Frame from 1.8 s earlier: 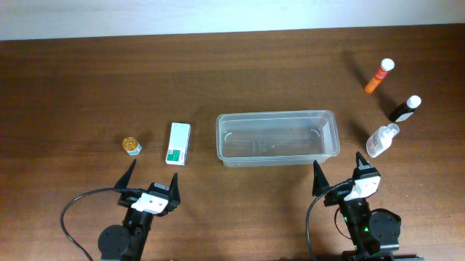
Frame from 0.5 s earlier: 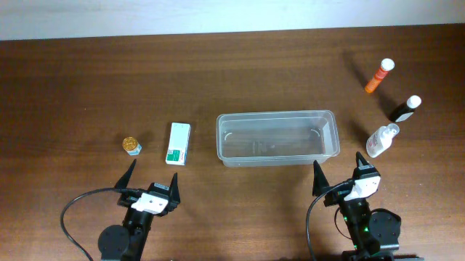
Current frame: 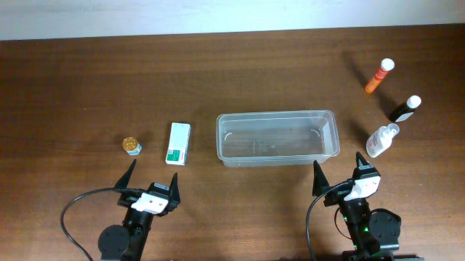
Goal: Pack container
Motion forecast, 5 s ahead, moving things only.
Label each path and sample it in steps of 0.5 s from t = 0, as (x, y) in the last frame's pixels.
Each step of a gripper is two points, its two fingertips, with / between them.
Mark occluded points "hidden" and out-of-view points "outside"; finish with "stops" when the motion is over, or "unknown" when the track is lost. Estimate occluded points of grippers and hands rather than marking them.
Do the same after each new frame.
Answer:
robot's right gripper: (316, 162)/(352, 155) (313, 163)/(348, 155) (354, 149)/(400, 151) (369, 126)/(415, 130) (369, 133)/(409, 139) (370, 135)/(406, 140) (367, 136)/(397, 137) (372, 133)/(394, 133) (371, 136)/(387, 136) (375, 136)/(383, 136) (374, 134)/(381, 135)

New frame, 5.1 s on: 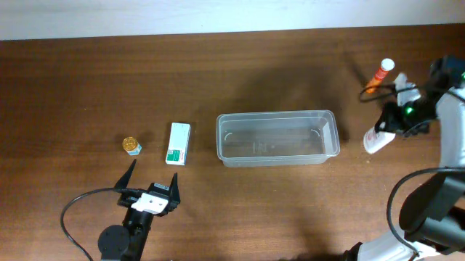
white plastic bottle: (381, 136) (361, 124) (322, 118) (319, 123) (317, 130) (315, 134) (315, 134) (316, 134) (320, 135) stops
robot's right gripper: (376, 128)/(384, 129) (358, 112)/(366, 113) (315, 108)/(324, 107) (312, 116)/(321, 116) (311, 122)/(319, 122) (310, 128)/(318, 127) (310, 126)/(318, 126) (308, 126)/(320, 126) (308, 124)/(322, 123) (332, 83)/(363, 83) (405, 80)/(441, 98)

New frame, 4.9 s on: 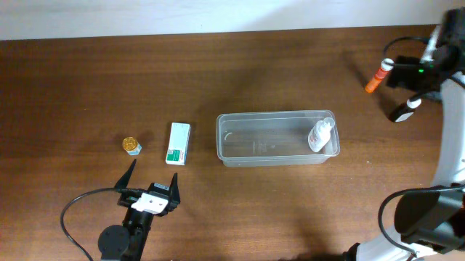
dark bottle with white cap: (405, 109) (405, 109) (405, 109) (405, 109) (405, 109) (405, 109) (404, 109) (404, 109) (408, 104) (396, 94) (369, 83)
robot's right gripper: (394, 80)/(433, 93) (411, 72)/(435, 103) (404, 78)/(419, 110) (406, 85)/(419, 115) (401, 91)/(412, 119) (398, 95)/(409, 120) (400, 99)/(407, 116) (399, 103)/(404, 114) (406, 98)/(409, 104) (410, 88)/(415, 95) (401, 66)/(409, 71)

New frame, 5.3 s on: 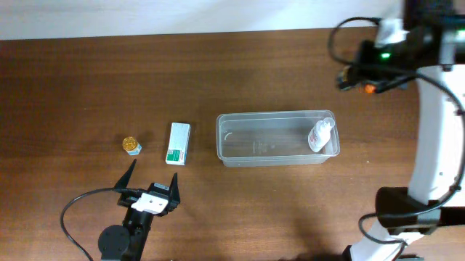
dark bottle with white cap: (354, 76) (322, 104) (301, 122) (300, 127) (299, 131) (300, 131) stops
robot's right gripper: (345, 74)/(355, 77) (298, 103)/(307, 102) (295, 119)/(304, 118) (292, 126)/(301, 126) (295, 131)/(305, 132) (294, 129)/(304, 129) (298, 113)/(311, 113) (355, 49)/(394, 60) (373, 39)/(405, 53) (364, 55)/(391, 66) (366, 62)/(389, 72)

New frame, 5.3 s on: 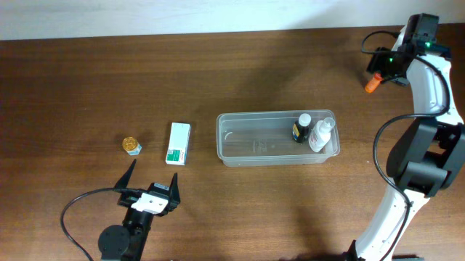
orange tube with white cap: (379, 76) (379, 76) (379, 76) (390, 70) (393, 84) (374, 112) (348, 125) (323, 129) (315, 137) (310, 143) (307, 144)
robot's right gripper: (370, 66)/(390, 74) (375, 69)/(386, 73) (377, 69)/(384, 72) (382, 65)/(389, 68) (394, 67)/(403, 71) (384, 108)/(394, 112) (336, 115)/(346, 115) (316, 123)/(324, 123) (310, 130)/(319, 129) (308, 137)/(316, 136) (303, 140)/(311, 139)

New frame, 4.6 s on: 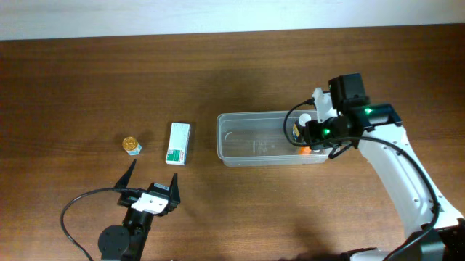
orange tube with white cap: (310, 144) (307, 143) (306, 143) (308, 145) (313, 150) (316, 150) (322, 149) stops
robot's right gripper: (305, 138)/(313, 137) (303, 140)/(311, 138) (302, 139)/(310, 137) (302, 137)/(314, 135) (302, 137)/(315, 134) (299, 133)/(312, 130) (294, 134)/(307, 132) (295, 147)/(310, 145) (294, 146)/(302, 145) (300, 149)/(307, 149) (301, 152)/(307, 151)

